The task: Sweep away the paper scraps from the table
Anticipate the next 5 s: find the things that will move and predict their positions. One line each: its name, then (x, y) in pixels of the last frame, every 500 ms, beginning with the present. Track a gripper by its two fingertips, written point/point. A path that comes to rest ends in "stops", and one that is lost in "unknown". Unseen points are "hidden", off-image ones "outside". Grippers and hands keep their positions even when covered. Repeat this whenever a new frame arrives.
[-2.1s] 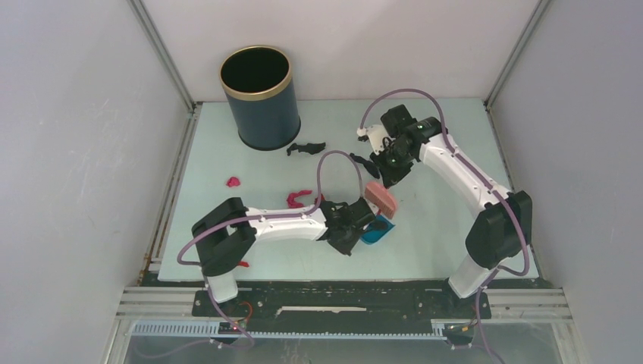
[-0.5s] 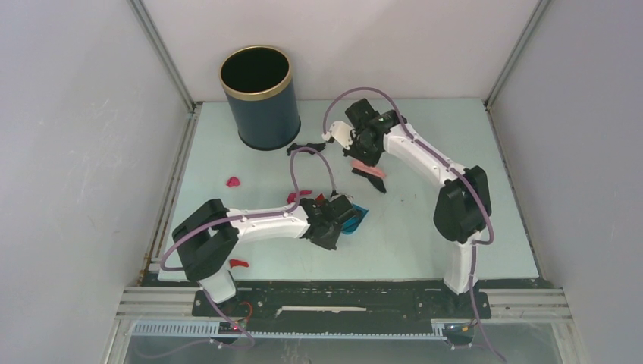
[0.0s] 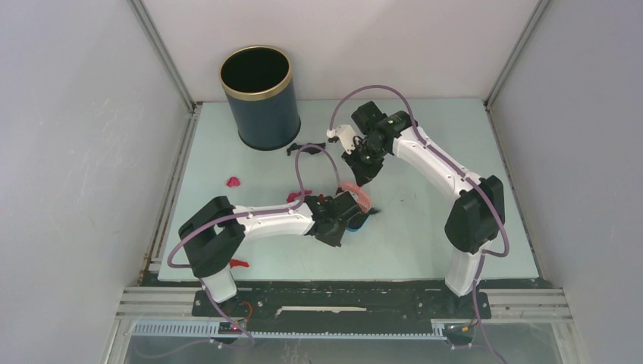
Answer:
blue dustpan: (353, 219) (358, 218) (362, 204) (367, 187) (373, 171) (352, 118) (326, 74) (284, 65) (223, 59) (216, 57) (218, 60)
pink hand brush: (356, 195) (359, 193) (374, 194) (391, 195) (407, 197) stops
black paper scrap: (365, 214) (366, 220) (370, 207) (376, 191) (382, 175) (362, 120) (337, 74) (296, 65) hidden hidden hidden
robot's left gripper: (333, 241)/(333, 242) (335, 242)/(335, 242) (337, 241)/(338, 241) (346, 230)/(346, 230) (349, 202)/(349, 202) (329, 151)/(329, 151) (322, 106)/(323, 106) (288, 98)/(288, 98) (234, 98)/(235, 98) (210, 91)/(210, 91) (219, 95)/(219, 95)
robot's right gripper: (360, 184)/(360, 183) (363, 182)/(364, 181) (387, 166)/(388, 165) (431, 188)/(431, 188) (426, 193)/(427, 193) stops

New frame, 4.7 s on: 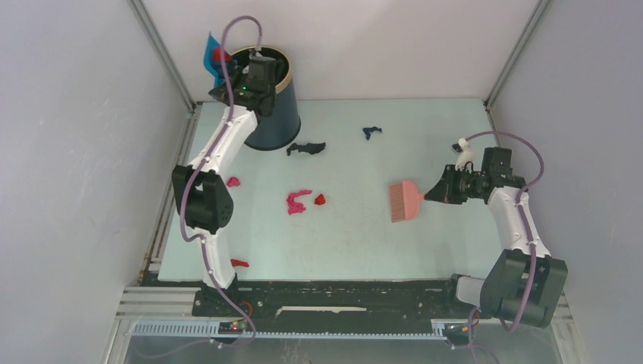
blue dustpan: (217, 61) (218, 59) (219, 56) (229, 68) (262, 111) (295, 154) (329, 199) (353, 228) (361, 229) (346, 211) (289, 199)
pink hand brush: (407, 200) (407, 200) (407, 201) (407, 201) (407, 202) (407, 203) (407, 203) (407, 204) (407, 205) (396, 196) (337, 154)
robot's left gripper: (214, 94)/(215, 94) (216, 92)/(217, 92) (216, 83)/(216, 83) (221, 102)/(222, 102) (239, 117)/(239, 117) (266, 155)/(266, 155) (311, 231)/(312, 231) (330, 256)/(334, 259) (336, 255)/(339, 257) (324, 241)/(327, 243) (278, 233)/(282, 233)
robot's right gripper: (427, 196)/(427, 196) (426, 197)/(427, 197) (426, 197)/(427, 197) (427, 197)/(427, 197) (427, 198)/(427, 198) (427, 198)/(427, 198) (427, 199)/(427, 199) (427, 199)/(427, 199) (426, 200)/(427, 200) (415, 190)/(415, 190) (356, 145)/(357, 146)

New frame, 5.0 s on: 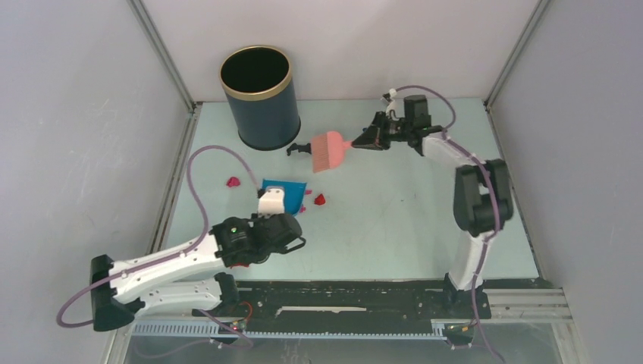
blue dustpan: (283, 198) (278, 218) (296, 242) (299, 243) (295, 244) (296, 243) (302, 241) (308, 240) (311, 240) (314, 235) (321, 230)
pink hand brush: (331, 150) (306, 133) (337, 155) (361, 166) (313, 143) (296, 183) (308, 178) (318, 173) hidden (328, 186) (320, 206)
black paper scrap: (306, 149) (306, 149) (325, 160) (350, 162) (351, 162) hidden hidden (351, 162) (344, 169) (325, 198) (327, 224)
curled pink paper scrap: (297, 201) (297, 201) (297, 201) (297, 201) (297, 201) (296, 203) (305, 221) (312, 236) (314, 237) (311, 233) hidden
small red paper scrap: (320, 200) (320, 200) (320, 200) (320, 200) (320, 200) (320, 200) (320, 200) (320, 200) (319, 201) (319, 207) (322, 223)
robot's left gripper: (275, 234)/(279, 235) (269, 254)/(273, 254) (278, 266)/(282, 267) (281, 269)/(284, 270) (276, 274)/(280, 275) (279, 275)/(282, 275) (282, 274)/(285, 274) (289, 267)/(293, 268) (290, 269)/(293, 270) (291, 263)/(294, 264) (297, 258)/(300, 259)
robot's right gripper: (352, 144)/(353, 145) (327, 131)/(327, 131) (357, 150)/(357, 151) (379, 158)/(380, 158) (326, 139)/(327, 139) (303, 180)/(303, 179) (313, 206)/(313, 205) (343, 145)/(343, 144) (361, 143)/(361, 142) (326, 184)/(326, 183) (321, 200)/(321, 199)

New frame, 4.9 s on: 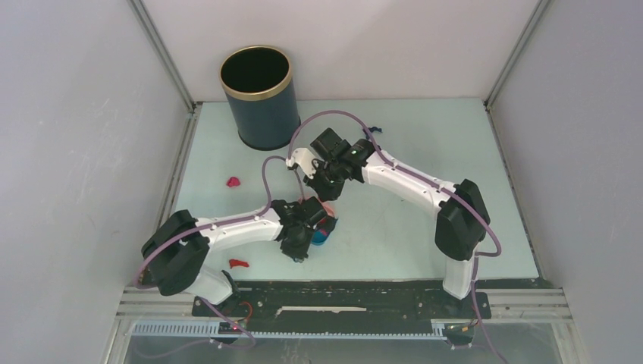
blue dustpan: (320, 230) (323, 228) (331, 218) (336, 205) (341, 184) (318, 153) (295, 106) (249, 84) (226, 62) (218, 56) (213, 53)
pink hand brush: (320, 206) (320, 200) (348, 182) (400, 169) (395, 192) (392, 193) stops
black paper scrap: (327, 224) (328, 226) (337, 214) (344, 197) (348, 174) (324, 142) (304, 99) (267, 88) hidden hidden hidden
curled pink paper scrap: hidden (318, 231) (326, 223) (333, 211) (339, 191) (318, 160) (299, 120) hidden (222, 64) (232, 64) hidden
small red paper scrap: (321, 223) (323, 223) (330, 215) (337, 202) (346, 184) hidden (302, 106) hidden hidden hidden hidden
robot's left gripper: (297, 258)/(300, 259) (300, 257)/(303, 258) (308, 251)/(311, 252) (314, 240)/(317, 241) (321, 219)/(324, 220) (300, 187)/(303, 188) (281, 149)/(285, 150) (244, 131)/(248, 131) (229, 106)/(233, 106) (205, 94)/(208, 95) (203, 89)/(205, 91)
robot's right gripper: (322, 199)/(322, 199) (325, 193)/(326, 192) (354, 170)/(354, 169) (417, 170)/(418, 170) (412, 189)/(413, 189) (410, 189)/(411, 189) stops

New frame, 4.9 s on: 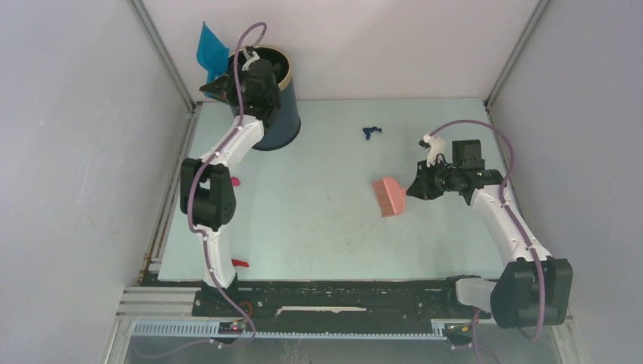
blue dustpan: (213, 53) (215, 52) (235, 57) (267, 67) (299, 77) (308, 111) (254, 139) (248, 147) (249, 152) (245, 152) (231, 154)
pink hand brush: (391, 196) (391, 197) (387, 199) (381, 202) (374, 206) (357, 213) (288, 237) (221, 256) (230, 247) (284, 208) (312, 154)
long red paper scrap: (238, 263) (238, 263) (238, 263) (238, 263) (238, 263) (238, 263) (238, 263) (238, 263) (247, 260) (281, 242) (302, 224)
robot's left gripper: (203, 90)/(205, 92) (206, 89)/(208, 91) (221, 95)/(223, 96) (223, 125)/(226, 126) (273, 121)/(276, 122) (305, 159)/(309, 160) (257, 186)/(260, 186) (253, 190)/(257, 191) (252, 194)/(256, 195) (251, 194)/(255, 195) (237, 197)/(242, 196)
robot's right gripper: (408, 192)/(408, 192) (408, 192)/(408, 192) (409, 192)/(409, 192) (408, 193)/(409, 192) (392, 200)/(393, 199) (382, 206)/(383, 205) (303, 220)/(303, 220) (236, 232)/(236, 232) (237, 234)/(237, 234) (311, 186)/(312, 186) (326, 145)/(327, 145)

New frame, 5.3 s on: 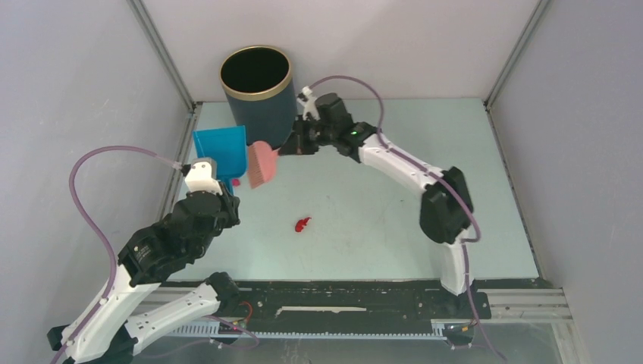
blue dustpan: (221, 155) (223, 159) (239, 178) (260, 218) (273, 244) (282, 256) (288, 259) (290, 258) (284, 258) stops
pink hand brush: (263, 163) (232, 171) (256, 186) (335, 180) (344, 176) (331, 183) (310, 210) (295, 212) (292, 157) hidden (281, 200)
small pink paper scrap: (233, 182) hidden hidden (268, 196) (268, 196) (268, 196) (268, 196) (268, 196) (268, 196) (268, 196) (276, 208)
long red paper scrap: (302, 224) (302, 224) (302, 224) (302, 224) (302, 224) (302, 224) (302, 224) (286, 257) (279, 262) (277, 263) hidden
robot's left gripper: (233, 198)/(238, 198) (233, 202)/(237, 202) (241, 220)/(245, 220) (248, 260)/(252, 260) (251, 280)/(254, 281) (254, 282)/(258, 284) (260, 284)/(263, 286) (264, 285)/(267, 287) (262, 290)/(266, 290) stops
robot's right gripper: (282, 152)/(282, 152) (249, 166)/(249, 166) (278, 177)/(279, 178) (358, 170)/(358, 170) (362, 170)/(363, 169) (336, 175)/(336, 174) (312, 202)/(312, 201) (306, 197)/(306, 197) (293, 153)/(293, 152) (272, 175)/(272, 174) (282, 195)/(282, 194)

